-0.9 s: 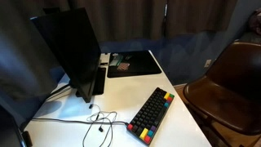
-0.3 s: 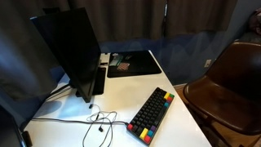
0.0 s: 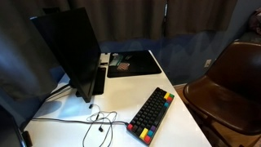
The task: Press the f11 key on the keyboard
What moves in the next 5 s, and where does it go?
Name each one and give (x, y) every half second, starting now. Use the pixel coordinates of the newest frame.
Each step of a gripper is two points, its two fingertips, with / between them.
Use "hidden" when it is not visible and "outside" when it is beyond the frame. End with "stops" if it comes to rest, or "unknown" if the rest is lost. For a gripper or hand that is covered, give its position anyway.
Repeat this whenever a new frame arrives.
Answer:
gripper: outside (242, 29)/(252, 28) (223, 54)/(241, 59) (222, 54)/(240, 59) (201, 60)/(212, 66) (176, 75)/(179, 84) (169, 79)/(170, 89) (169, 80)/(170, 90) (165, 82)/(165, 93) (157, 86)/(156, 91) (154, 90)/(154, 90)

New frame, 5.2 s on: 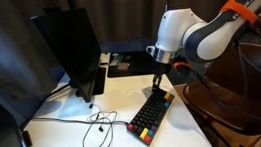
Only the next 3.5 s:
gripper: (154, 91)/(154, 91) (152, 92)/(152, 92) (152, 93)/(152, 93) (152, 93)/(151, 93) (151, 92)/(151, 93) (150, 88)/(149, 90) (154, 82)/(152, 90) (160, 72)/(161, 82)

